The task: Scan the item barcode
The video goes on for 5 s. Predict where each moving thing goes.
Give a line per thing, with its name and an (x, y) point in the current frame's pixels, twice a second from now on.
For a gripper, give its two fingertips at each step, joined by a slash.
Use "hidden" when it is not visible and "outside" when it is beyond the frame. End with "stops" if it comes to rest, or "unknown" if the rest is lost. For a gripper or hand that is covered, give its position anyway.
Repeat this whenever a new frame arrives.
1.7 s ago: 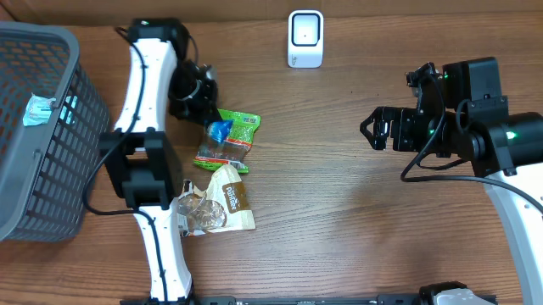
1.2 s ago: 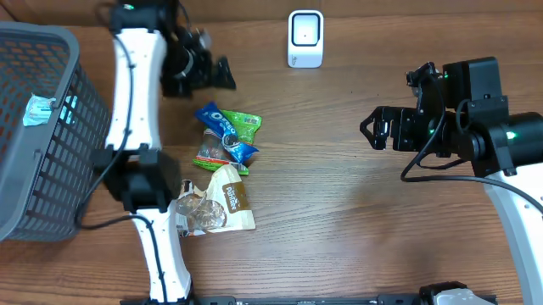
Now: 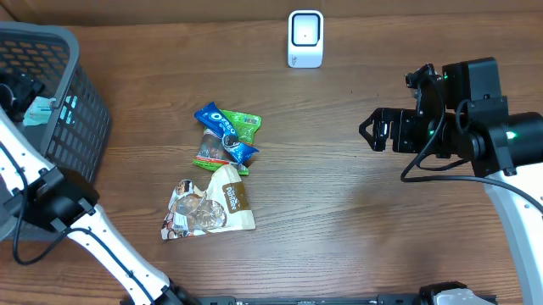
robot's left gripper: (17, 127)/(40, 93) (31, 129)/(50, 96) (38, 131)/(57, 97) (31, 121)/(53, 85) outside/(33, 50) (43, 135)/(84, 95) outside outside (21, 129)/(42, 95) (46, 134)/(67, 103) (59, 126)/(59, 125)

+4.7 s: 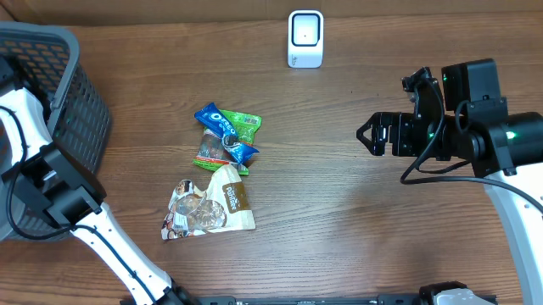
teal snack packet: hidden hidden hidden (128, 69) (239, 134) (248, 170) (252, 184) (252, 184) (252, 184) (253, 184) (256, 184)
robot's left gripper: (52, 131)/(63, 114) (59, 128)/(60, 126) outside (158, 96)/(159, 96) (238, 153)/(239, 153) (246, 181)/(248, 181) (237, 159)/(267, 155) (189, 82)/(229, 69) (181, 81)/(223, 70) (174, 77)/(217, 66) (173, 77)/(216, 66)
robot's right gripper: (358, 136)/(398, 136) (358, 136)/(398, 136) (357, 129)/(397, 128) (357, 123)/(398, 122) (359, 125)/(400, 124) (359, 124)/(400, 124) (353, 119)/(391, 123) (293, 139)/(323, 142) (254, 168)/(281, 171) (254, 176)/(264, 177) (291, 169)/(291, 169)

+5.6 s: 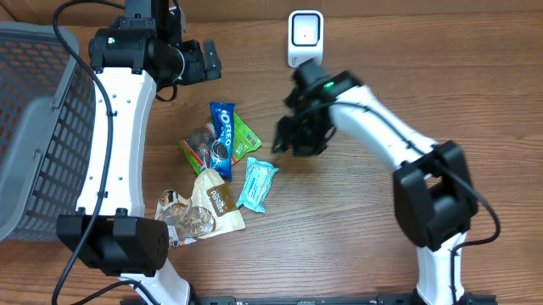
teal snack packet: (257, 184) (257, 184) (272, 176) (287, 168) (304, 167) (317, 173) (322, 175) stops
robot's right gripper: (271, 155)/(291, 157) (243, 181)/(270, 182) (264, 186)/(265, 186) (277, 173)/(278, 173) (308, 158)/(309, 159) (314, 157)/(324, 157) (311, 158)/(338, 153) (327, 168)/(351, 173) (310, 160)/(333, 149) (295, 176)/(316, 159) (305, 184)/(323, 169)

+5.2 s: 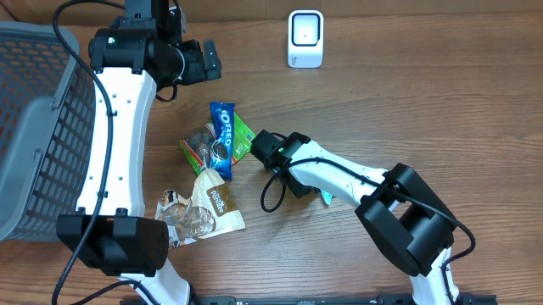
teal snack packet: (321, 178) (313, 182) (296, 179) (288, 181) (289, 179) (293, 173) (296, 166) (336, 168) (368, 175) (359, 177) (352, 179)
robot's right gripper: (313, 180)/(323, 172) (298, 188)/(304, 184) (303, 168)/(309, 168) (287, 176)/(317, 175) (276, 195)/(304, 189) (291, 192)/(294, 192) (283, 196)/(283, 196) (340, 179)/(340, 179) (379, 173)/(379, 173) (368, 193)/(370, 192) (299, 209)/(315, 203)

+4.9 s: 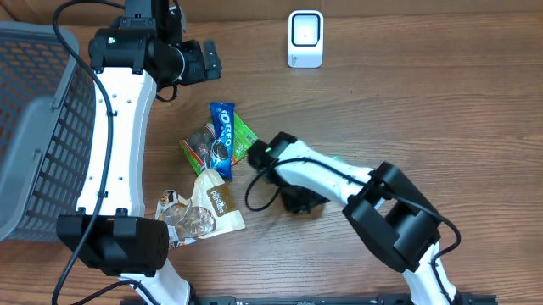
teal snack packet: (352, 179) (352, 179) (352, 179) (349, 184) (351, 184) (351, 184) (351, 184) (342, 184) (337, 135) (330, 93) (331, 38)
robot's right gripper: (308, 209)/(324, 203) (312, 153)/(328, 153) (350, 163)/(357, 166) (342, 184)/(343, 184) (377, 141)/(398, 146) (377, 173)/(403, 186) (359, 177)/(374, 188) (354, 187)/(357, 189) (349, 127)/(352, 127) (344, 104)/(345, 103) (334, 40)/(336, 40)

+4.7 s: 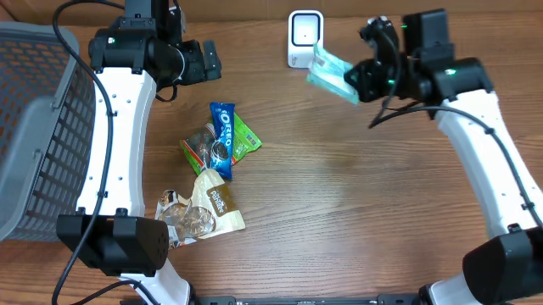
teal snack packet: (334, 75) (329, 11) (322, 18) (327, 17) (341, 7) (327, 8) (319, 16) (336, 12) (345, 116) (383, 147) (445, 165)
robot's right gripper: (348, 81)/(349, 80) (340, 21)/(342, 20) (332, 30)/(333, 29) (318, 25)/(319, 24) (337, 21)/(337, 20) (332, 16)/(332, 15) (321, 26)/(321, 25) (340, 16)/(341, 15) (352, 123)/(353, 122) (401, 146)/(401, 146) (474, 174)/(475, 177)

